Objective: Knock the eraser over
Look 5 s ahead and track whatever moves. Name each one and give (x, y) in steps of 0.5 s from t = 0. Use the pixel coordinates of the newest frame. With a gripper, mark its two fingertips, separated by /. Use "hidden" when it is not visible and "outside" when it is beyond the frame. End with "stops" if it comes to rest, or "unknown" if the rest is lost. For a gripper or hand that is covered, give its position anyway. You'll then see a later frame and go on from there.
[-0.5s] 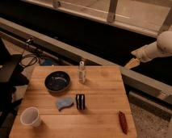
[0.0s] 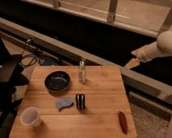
robot's right gripper: (125, 68)/(131, 55) (125, 68)/(131, 55) (125, 68)/(131, 55) (125, 68)/(131, 55) (124, 68)/(130, 54) (123, 68)/(129, 54) (123, 68)/(128, 54) (120, 80)/(124, 63) (121, 94)/(124, 76) (119, 91)/(122, 73) (117, 90)/(120, 72)

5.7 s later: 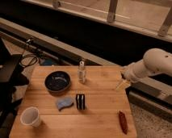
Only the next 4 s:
black and white striped eraser: (80, 102) (80, 102) (80, 102) (80, 102) (80, 102) (80, 102) (81, 101) (83, 98) (84, 96)
robot's right gripper: (116, 89)/(118, 73) (107, 88)/(107, 83) (100, 93)/(100, 91) (94, 94)/(94, 93) (93, 99)/(93, 97) (91, 102)/(91, 101) (82, 102)/(82, 101) (74, 94)/(74, 93) (78, 85)/(78, 84)

